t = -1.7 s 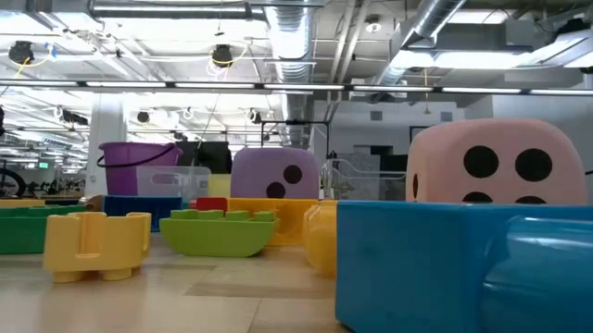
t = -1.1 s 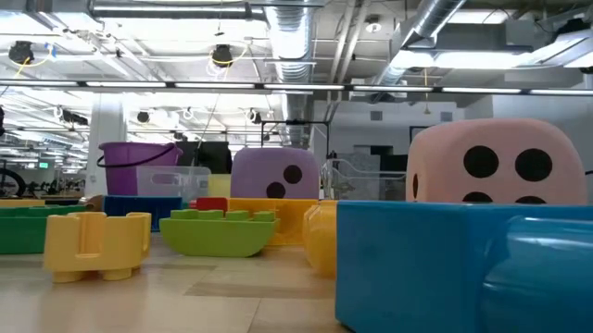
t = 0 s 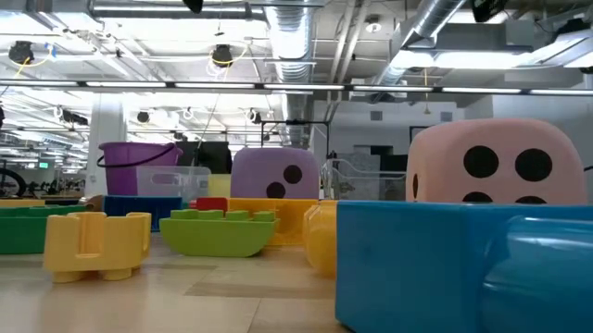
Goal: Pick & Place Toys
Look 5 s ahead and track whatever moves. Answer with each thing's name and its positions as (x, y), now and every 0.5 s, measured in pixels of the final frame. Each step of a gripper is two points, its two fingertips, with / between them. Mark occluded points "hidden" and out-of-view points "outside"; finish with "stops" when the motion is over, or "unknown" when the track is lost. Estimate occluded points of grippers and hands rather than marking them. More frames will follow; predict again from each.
robot's left gripper: outside outside (252, 25)/(252, 18) (282, 55)/(288, 40) (282, 57)/(289, 43) (282, 57)/(289, 43) (281, 59)/(288, 45) (281, 60)/(288, 45) (279, 66)/(286, 51) (277, 60)/(284, 48) (268, 40)/(275, 26)
robot's right gripper: outside (451, 9)/(451, 9) (434, 67)/(432, 69) (428, 92)/(416, 109) (445, 145)/(435, 158) (514, 149)/(491, 161) (483, 144)/(478, 152) (429, 134)/(444, 131) (404, 147)/(409, 158) (382, 120)/(396, 148) (377, 118)/(370, 130)

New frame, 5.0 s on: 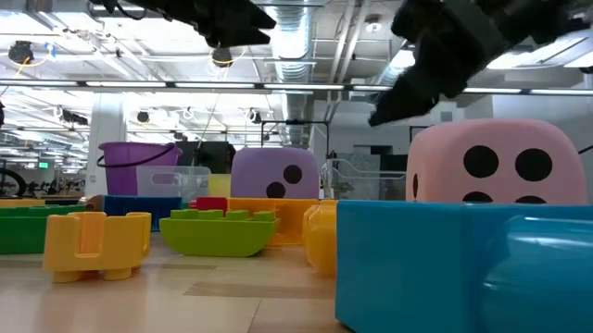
pink plush die: (497, 191) (497, 191) (512, 189) (517, 189) (539, 184) stops
yellow toy block: hidden hidden hidden hidden hidden hidden hidden (418, 162) (366, 130) (313, 98) (378, 109)
robot's left gripper: (268, 40)/(275, 26) (269, 38)/(276, 21) (269, 38)/(276, 21) (268, 41)/(275, 24) (268, 43)/(275, 27) (268, 43)/(274, 26) (267, 47)/(273, 32) (262, 51)/(272, 40) (243, 45)/(263, 45) (230, 58)/(251, 62) (229, 59)/(250, 63)
robot's right gripper: (377, 118)/(370, 130) (392, 200)/(376, 200) (426, 200)/(394, 210) (444, 169)/(409, 188) (489, 165)/(444, 194) (467, 187)/(435, 202) (470, 243)/(437, 243) (431, 167)/(416, 184) (352, 97)/(365, 105) (302, 103)/(310, 115) (364, 110)/(380, 112)

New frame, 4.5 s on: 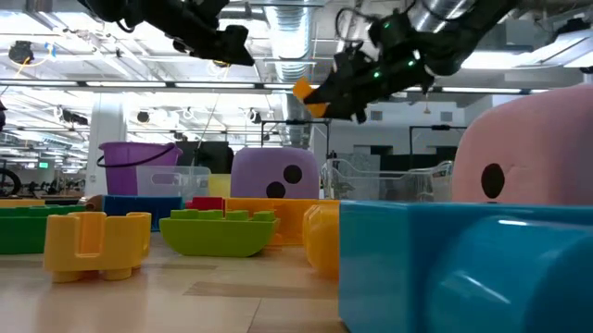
pink plush die: (543, 183) (543, 183) (543, 183) (543, 183) (543, 183) (543, 183) (543, 183) (544, 183) (552, 182) (558, 181) (558, 181)
yellow toy block: (313, 98) (378, 109) (444, 120) hidden hidden hidden hidden hidden hidden hidden hidden
robot's left gripper: (230, 58)/(251, 62) (229, 59)/(250, 63) (229, 59)/(250, 63) (229, 59)/(250, 62) (252, 56)/(270, 46) (276, 21)/outside (266, 22)/outside (263, 30)/(263, 7) (263, 33)/(262, 10) (262, 34)/(262, 11) (258, 43)/(258, 21)
robot's right gripper: (302, 103)/(310, 115) (364, 110)/(380, 112) (452, 125)/(476, 123) (462, 141)/(498, 136) (405, 110)/(420, 114) (398, 85)/(382, 113) (363, 119)/(344, 144) (374, 200)/(356, 217) (383, 210)/(363, 225) (403, 221)/(365, 228) (402, 229)/(367, 230)

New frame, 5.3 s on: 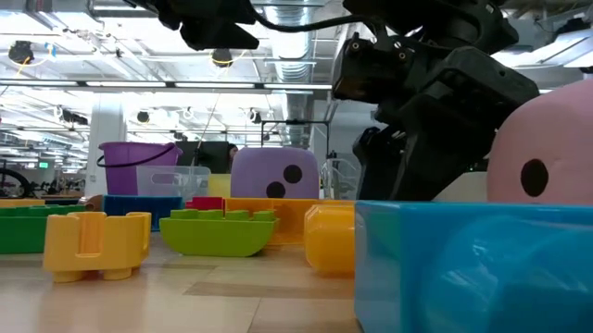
yellow toy block: (350, 222) (346, 219) (340, 220) (336, 221) (335, 221) (335, 221) (357, 166) (403, 115) (453, 91) (488, 82) (487, 126)
long yellow toy block: (270, 222) (270, 222) (250, 222) (237, 222) stops
red toy block: (206, 217) (206, 217) (185, 218) (170, 219) stops
robot's left gripper: (258, 45)/(257, 23) (257, 46)/(257, 24) (257, 46)/(257, 24) (257, 46)/(257, 24) (257, 47)/(256, 25) (256, 49)/(255, 28) (255, 50)/(257, 32) (253, 54)/(260, 43) (253, 54)/(260, 43) (252, 57)/(259, 46) (251, 59)/(258, 48)
robot's right gripper: (397, 230)/(362, 226) (393, 231)/(364, 226) (361, 143)/(343, 152) (353, 148)/(347, 158) (361, 228)/(348, 240) (350, 248)/(335, 246) (373, 217)/(360, 223) (406, 86)/(411, 89) (463, 78)/(486, 74) (476, 92)/(501, 83) (472, 139)/(494, 131)

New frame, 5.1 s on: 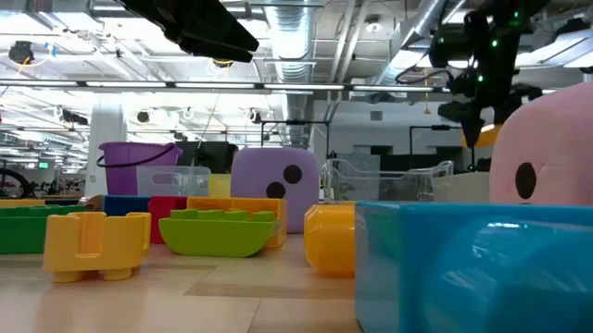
yellow toy block: (485, 137) (482, 162) hidden hidden hidden hidden hidden hidden hidden hidden hidden
lime green curved block: (219, 233) (219, 233) (219, 233) (219, 233) (219, 233) (219, 233) (219, 233) (222, 232) (232, 229) (238, 225) (235, 225)
purple plush die: (275, 190) (275, 190) (275, 190) (275, 190) (275, 190) (275, 190) (275, 190) (275, 190) (279, 190) (289, 191) (292, 191)
robot's left gripper: (251, 59)/(258, 48) (251, 59)/(258, 47) (259, 41)/(269, 22) (274, 6)/outside (297, 65)/(290, 44) (310, 98)/(297, 85) (274, 134)/(243, 116) (258, 205)/(229, 210) (250, 215)/(233, 225) (257, 177)/(253, 178) (243, 192)/(232, 197)
robot's right gripper: (472, 147)/(494, 140) (456, 152)/(484, 145) (422, 112)/(443, 112) (415, 95)/(431, 101) (371, 118)/(390, 120) (367, 129)/(384, 129) stops

